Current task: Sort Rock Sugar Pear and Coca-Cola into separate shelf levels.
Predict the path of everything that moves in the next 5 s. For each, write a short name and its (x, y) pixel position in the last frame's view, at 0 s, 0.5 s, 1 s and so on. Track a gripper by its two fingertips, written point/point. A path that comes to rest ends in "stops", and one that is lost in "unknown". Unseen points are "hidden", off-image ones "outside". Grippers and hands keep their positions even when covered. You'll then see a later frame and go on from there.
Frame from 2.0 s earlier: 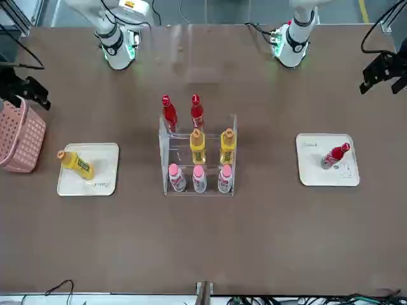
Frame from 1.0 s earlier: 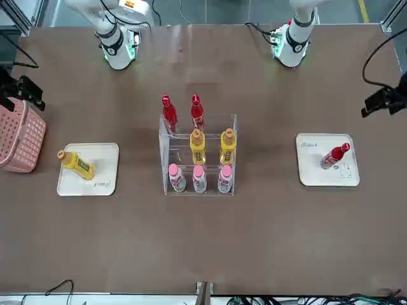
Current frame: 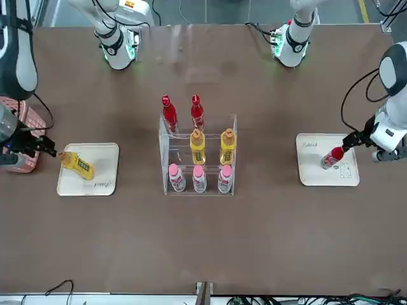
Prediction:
red Coca-Cola bottle: (335, 156) (335, 156) (335, 156) (335, 156) (338, 156) (342, 151) (310, 137) (269, 122) (248, 115) (227, 108) (228, 116)
left gripper: (56, 155)/(34, 156) (66, 151)/(46, 154) (71, 149)/(52, 154) (73, 149)/(55, 154) (74, 149)/(57, 154) (72, 150)/(58, 155) (70, 151)/(60, 155) (70, 151)/(59, 156) stops
right gripper: (343, 149)/(355, 144) (342, 144)/(355, 143) (340, 146)/(354, 146) (341, 147)/(351, 148) (345, 147)/(352, 150) (352, 141)/(358, 145) (319, 125)/(326, 128) (274, 108)/(281, 111) (249, 101)/(257, 103) (225, 93)/(233, 95) (226, 102)/(234, 104)

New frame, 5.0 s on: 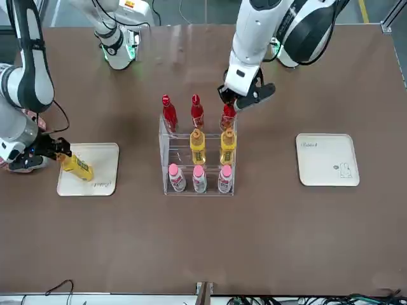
yellow pear drink bottle: (76, 166) (78, 167) (73, 160) (89, 150) (114, 144) (141, 144) (156, 144) (168, 144) (174, 143) stops
left gripper: (71, 154)/(58, 159) (69, 156)/(60, 160) (63, 151)/(54, 155) (79, 139)/(69, 143) (106, 131)/(96, 135) (136, 127)/(128, 132) (155, 128)/(146, 133) (168, 128)/(160, 133) (175, 128)/(166, 133) stops
right gripper: (226, 102)/(234, 104) (223, 105)/(231, 107) (220, 105)/(229, 107) (218, 110)/(231, 112) (242, 122)/(255, 120) (283, 138)/(293, 130) (318, 146)/(325, 147) (337, 129)/(341, 133) (349, 112)/(369, 107) (354, 109)/(384, 104) (354, 113)/(385, 110)

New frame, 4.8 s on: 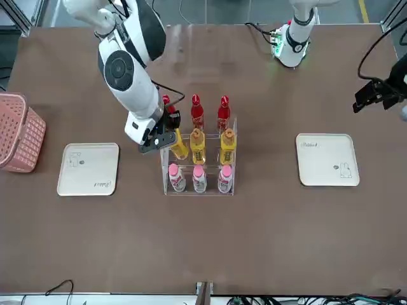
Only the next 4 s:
left gripper: (178, 126)/(170, 131) (175, 129)/(167, 133) (174, 130)/(164, 136) (172, 131)/(162, 139) (160, 133)/(157, 144) (122, 132)/(112, 141) (77, 131)/(57, 136) (41, 128)/(12, 129) (42, 118)/(13, 116)

